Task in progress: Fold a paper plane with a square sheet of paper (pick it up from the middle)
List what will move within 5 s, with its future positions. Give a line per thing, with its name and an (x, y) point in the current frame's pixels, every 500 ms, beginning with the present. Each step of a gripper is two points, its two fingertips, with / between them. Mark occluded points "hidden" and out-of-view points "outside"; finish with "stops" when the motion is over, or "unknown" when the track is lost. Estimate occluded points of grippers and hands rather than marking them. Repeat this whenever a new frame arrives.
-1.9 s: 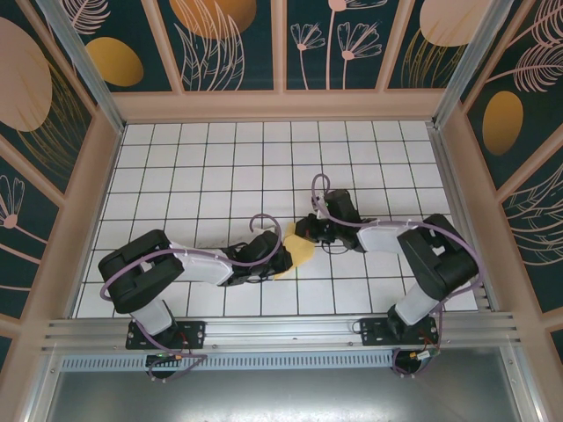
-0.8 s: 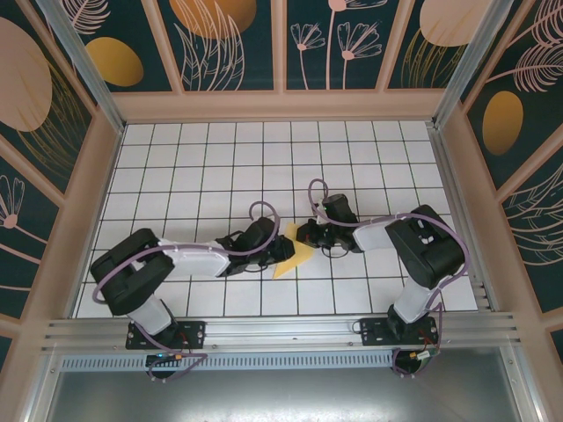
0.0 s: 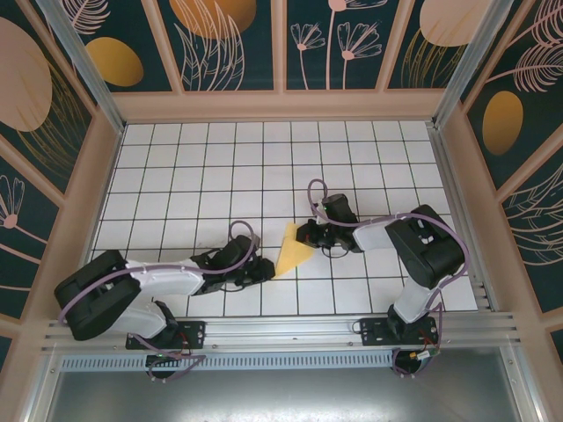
yellow folded paper: (296, 247) (296, 245) (296, 245) (294, 246) (292, 246) (290, 246) (287, 243) (291, 234) (298, 221) (295, 223) (290, 229)
robot's left gripper: (269, 272)/(274, 271) (276, 252)/(283, 251) (273, 255)/(282, 253) (273, 255)/(281, 254) (273, 255)/(280, 254) (273, 255)/(279, 254) (274, 255)/(280, 254) (276, 257)/(282, 255) (259, 244)/(266, 242) (216, 241)/(227, 234) (211, 242)/(223, 235)
robot's right gripper: (296, 237)/(296, 237) (294, 219)/(301, 222) (306, 240)/(314, 246) (307, 245)/(315, 251) (300, 241)/(308, 247) (293, 236)/(301, 242) (287, 234)/(292, 238) (283, 236)/(284, 237) (294, 201)/(294, 201) (297, 225)/(299, 224) (255, 234)/(281, 227)

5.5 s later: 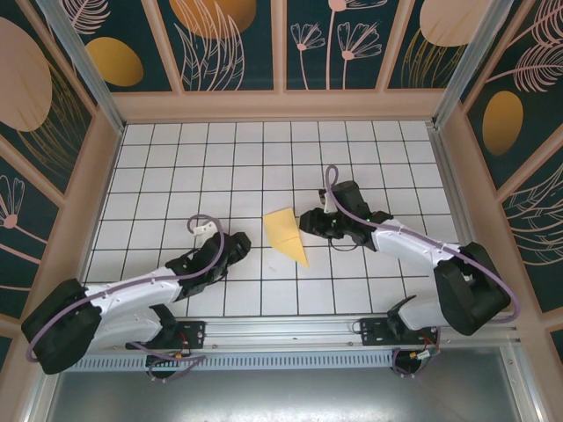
robot's left gripper: (231, 246)/(244, 238) (247, 239)/(259, 231) (257, 239)/(270, 231) (260, 241)/(273, 233) (268, 236)/(281, 228) (273, 234)/(285, 226) (279, 228)/(285, 223) (281, 225)/(283, 224) stops
robot's right gripper: (299, 224)/(305, 226) (291, 227)/(293, 228) (291, 237)/(294, 237) (298, 243)/(300, 244) (298, 242)/(301, 244) (298, 242)/(301, 244) (298, 242)/(301, 244) (296, 238)/(303, 241) (299, 234)/(309, 232) (295, 252)/(305, 244) (294, 246)/(300, 240)

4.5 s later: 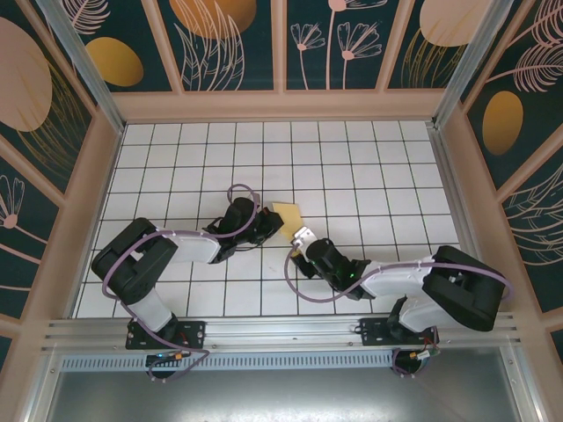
yellow folded paper: (289, 227) (289, 227) (286, 229) (283, 231) (279, 233) (275, 236) stops
robot's left gripper: (283, 221)/(283, 221) (283, 221)/(283, 221) (283, 222)/(283, 221) (274, 221)/(279, 216) (247, 224)/(258, 215) (252, 226)/(260, 219) (255, 230)/(262, 224) (266, 232)/(274, 227) (273, 232)/(280, 226) stops
robot's right gripper: (295, 252)/(305, 244) (294, 246)/(300, 240) (295, 243)/(299, 240) (293, 241)/(293, 241) (287, 239)/(287, 239) (283, 244)/(283, 243) (280, 249)/(280, 249) (280, 249)/(280, 249) (280, 248)/(280, 248) (280, 248)/(281, 248) (285, 250)/(287, 251)

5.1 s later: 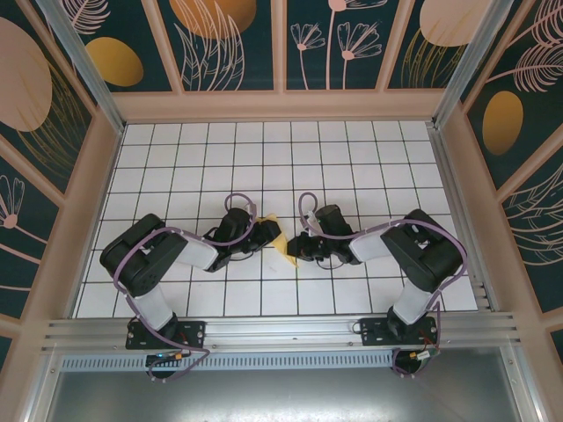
robot's right gripper: (286, 251)/(287, 252) (287, 251)/(291, 252) (289, 253)/(295, 253) (287, 252)/(294, 251) (289, 252)/(293, 252) (289, 250)/(295, 250) (282, 251)/(283, 251) (287, 252)/(287, 252) (291, 255)/(291, 255) (295, 261)/(296, 261) (283, 254)/(284, 254)

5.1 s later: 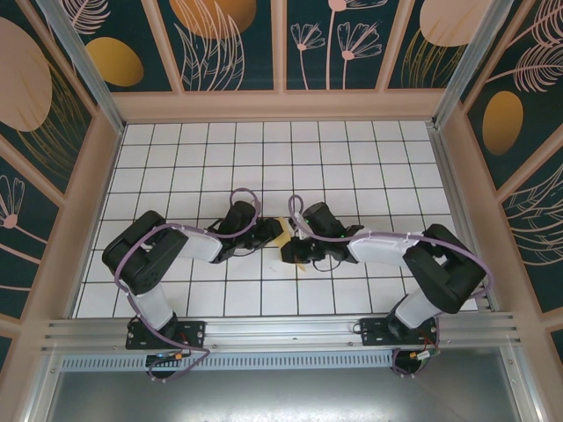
robot's left gripper: (276, 235)/(282, 230) (276, 235)/(282, 230) (274, 233)/(283, 227) (291, 231)/(301, 227) (294, 239)/(304, 234) stops
robot's right gripper: (282, 257)/(283, 257) (295, 259)/(297, 260) (296, 259)/(296, 259) (294, 258)/(294, 258) (294, 257)/(295, 258) (293, 254)/(293, 254) (296, 259)/(297, 259) (301, 259)/(302, 259) (301, 258)/(302, 258) (297, 258)/(298, 258) (302, 261)/(303, 261)

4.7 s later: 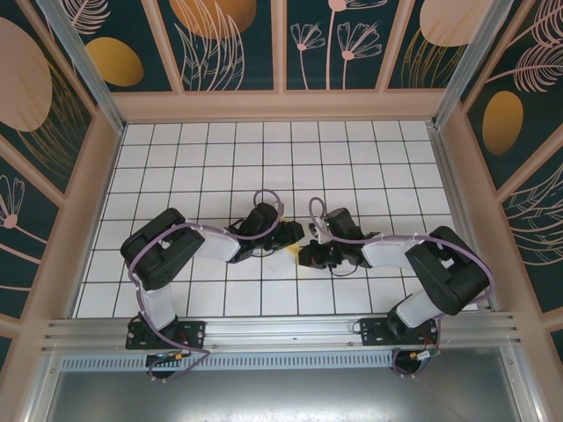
robot's left gripper: (294, 237)/(302, 233) (294, 237)/(302, 233) (295, 237)/(302, 233) (295, 237)/(303, 234) (292, 237)/(303, 234) (279, 232)/(291, 229) (282, 231)/(293, 227) (284, 228)/(295, 224) (282, 233)/(293, 228) (274, 229)/(285, 223) (260, 218)/(272, 212)

